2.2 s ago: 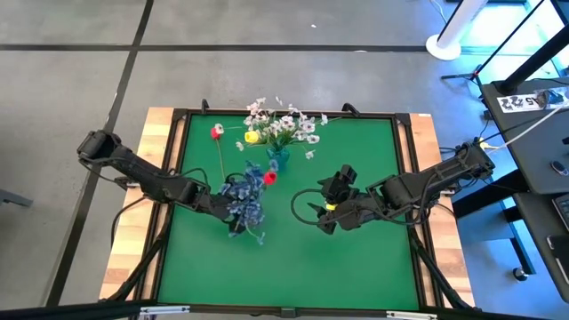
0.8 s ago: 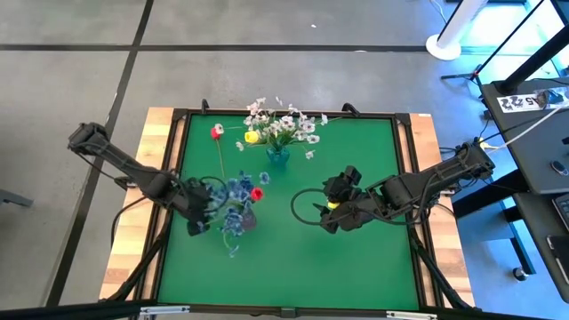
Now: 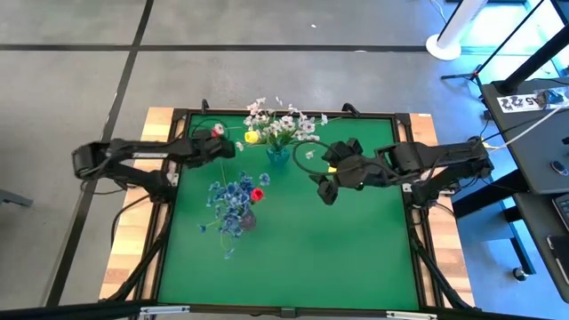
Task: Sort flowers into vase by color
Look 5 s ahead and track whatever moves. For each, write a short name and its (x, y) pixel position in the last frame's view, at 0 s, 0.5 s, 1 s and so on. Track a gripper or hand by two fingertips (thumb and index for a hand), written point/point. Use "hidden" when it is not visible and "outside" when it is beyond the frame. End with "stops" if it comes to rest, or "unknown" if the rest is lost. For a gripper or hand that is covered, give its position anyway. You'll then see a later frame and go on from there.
red tulip: (219, 153) (221, 152) (229, 152) (228, 152) (220, 147) (206, 163) (197, 176) (203, 187) (210, 195) (205, 187) (207, 169)
robot's left gripper: (210, 150)/(222, 148) (213, 152)/(222, 150) (226, 142)/(234, 140) (226, 145)/(229, 144) (221, 138)/(222, 138) (207, 153)/(207, 153) (199, 171)/(199, 171) (203, 185)/(203, 185) (215, 191)/(215, 191) (205, 180)/(205, 180) (209, 163)/(209, 163)
robot's right gripper: (310, 177)/(322, 160) (321, 169)/(332, 150) (334, 153)/(347, 134) (339, 154)/(351, 134) (332, 163)/(341, 140) (303, 206)/(313, 182) (291, 226)/(303, 205) (289, 221)/(301, 200) (288, 219)/(301, 198) (284, 220)/(297, 200) (268, 225)/(278, 200)

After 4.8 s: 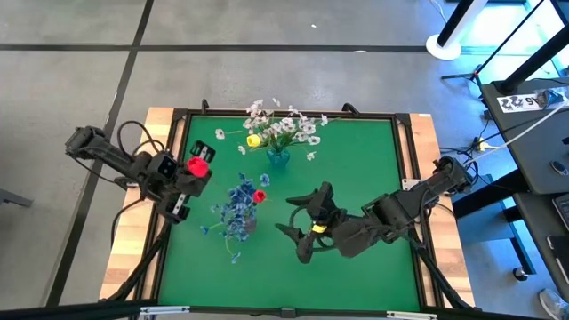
red tulip: (204, 180) (212, 153) (221, 125) (245, 133) (253, 152) (259, 168) (258, 171) (222, 203) (235, 223) (240, 218) (238, 217)
robot's left gripper: (207, 175)/(207, 175) (199, 129)/(199, 129) (210, 101)/(210, 101) (245, 120)/(245, 120) (257, 139)/(256, 141) (270, 158)/(267, 168) (268, 166)/(268, 166) (233, 208)/(233, 208) (249, 247)/(248, 247) (253, 207)/(254, 207) (250, 213)/(250, 213)
robot's right gripper: (277, 224)/(288, 201) (263, 224)/(272, 196) (249, 200)/(257, 172) (253, 175)/(261, 159) (259, 175)/(259, 174) (270, 191)/(270, 191) (273, 193)/(274, 192) (285, 209)/(295, 187) (296, 195)/(311, 177) (303, 218)/(317, 198) (310, 226)/(323, 206)

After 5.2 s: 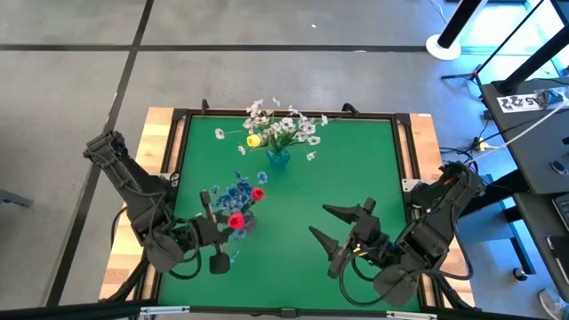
purple vase with blue flowers: (239, 211) (239, 209) (239, 208) (238, 208) (234, 198) (227, 187) (218, 180) (215, 178) (217, 179) (221, 181) (221, 182)
red tulip: (238, 220) (242, 213) (243, 220) (243, 232) (244, 224) (241, 206) (228, 177) (225, 164) (223, 158) (217, 160) (200, 188)
robot's left gripper: (250, 217)/(250, 218) (250, 212)/(250, 212) (253, 219)/(253, 219) (253, 228)/(253, 229) (252, 233)/(252, 234) (253, 209)/(253, 209) (237, 173)/(237, 173) (230, 159)/(230, 159) (233, 157)/(233, 157) (228, 149)/(228, 149) (229, 147)/(229, 147)
robot's right gripper: (310, 226)/(323, 207) (309, 229)/(321, 209) (309, 229)/(322, 209) (310, 228)/(322, 208) (309, 226)/(322, 207) (309, 227)/(321, 208) (309, 227)/(321, 208) (309, 226)/(322, 206) (308, 221)/(322, 202) (300, 217)/(313, 199) (300, 217)/(313, 199)

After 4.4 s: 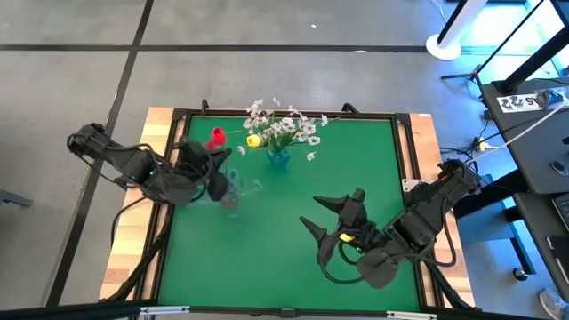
purple vase with blue flowers: (221, 180) (221, 182) (221, 183) (221, 183) (221, 183) (222, 180) (222, 177) (221, 174) (220, 168) stops
red tulip: (220, 155) (203, 182) (191, 204) (198, 200) (205, 194) (211, 198) (217, 201) (217, 203) (213, 194) (201, 180) (191, 168)
hand on the right: outside outside outside outside outside outside outside outside (399, 42)/(402, 50) (371, 67)/(373, 74) (342, 92)/(345, 98)
robot's left gripper: (231, 152)/(231, 152) (227, 143)/(227, 143) (199, 233)/(199, 233) (208, 191)/(208, 191) (215, 193)/(215, 193) (228, 207)/(228, 207) (228, 201)/(228, 201) (226, 203)/(226, 204) (224, 196)/(224, 197) (203, 188)/(203, 189) (195, 164)/(195, 164)
robot's right gripper: (300, 216)/(314, 198) (300, 217)/(313, 199) (299, 217)/(312, 200) (294, 201)/(308, 186) (292, 197)/(306, 182) (289, 196)/(304, 181) (288, 199)/(302, 184) (289, 198)/(303, 183) (290, 194)/(304, 181) (287, 191)/(301, 178) (285, 187)/(300, 174)

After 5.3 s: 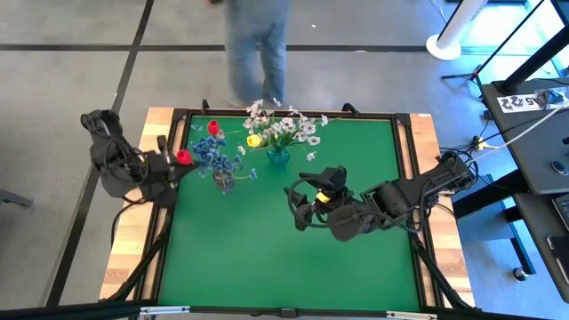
red tulip: (192, 164) (190, 177) (178, 158) (188, 150) (202, 149) (212, 151) (215, 157) (214, 162) stops
robot's left gripper: (201, 164)/(202, 164) (208, 179)/(208, 179) (194, 156)/(194, 157) (201, 151)/(201, 151) (214, 140)/(214, 140) (218, 145)/(218, 146) (222, 157)/(223, 159) (208, 157)/(211, 166) (191, 151)/(192, 159) (193, 135)/(197, 140) (188, 116)/(193, 119)
robot's right gripper: (285, 187)/(299, 175) (285, 187)/(299, 174) (286, 185)/(301, 172) (286, 183)/(301, 171) (286, 185)/(301, 170) (284, 185)/(299, 169) (285, 184)/(299, 169) (299, 186)/(308, 168) (349, 168)/(357, 153) (336, 146)/(345, 141) (314, 121)/(320, 113)

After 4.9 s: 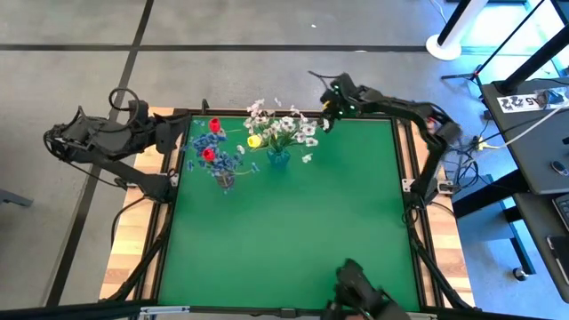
yellow tulip: hidden hidden hidden hidden (357, 179) (357, 179) (351, 171) (341, 135) (318, 153) (303, 154) (290, 146)
robot's left gripper: (189, 117)/(194, 120) (193, 120)/(198, 124) (195, 119)/(201, 124) (193, 117)/(199, 121) (198, 128)/(204, 134) (202, 136)/(206, 143) (202, 135)/(206, 142) (201, 135)/(205, 142) (202, 137)/(206, 144) (204, 150)/(207, 158) (204, 149)/(207, 156)
robot's right gripper: (319, 119)/(326, 110) (314, 125)/(316, 119) (321, 129)/(322, 126) (363, 155)/(363, 155) (353, 185)/(358, 180) (336, 158)/(344, 153) (335, 159)/(336, 159) (341, 111)/(341, 111) (312, 149)/(312, 149) (283, 131)/(283, 131) (276, 109)/(276, 109)

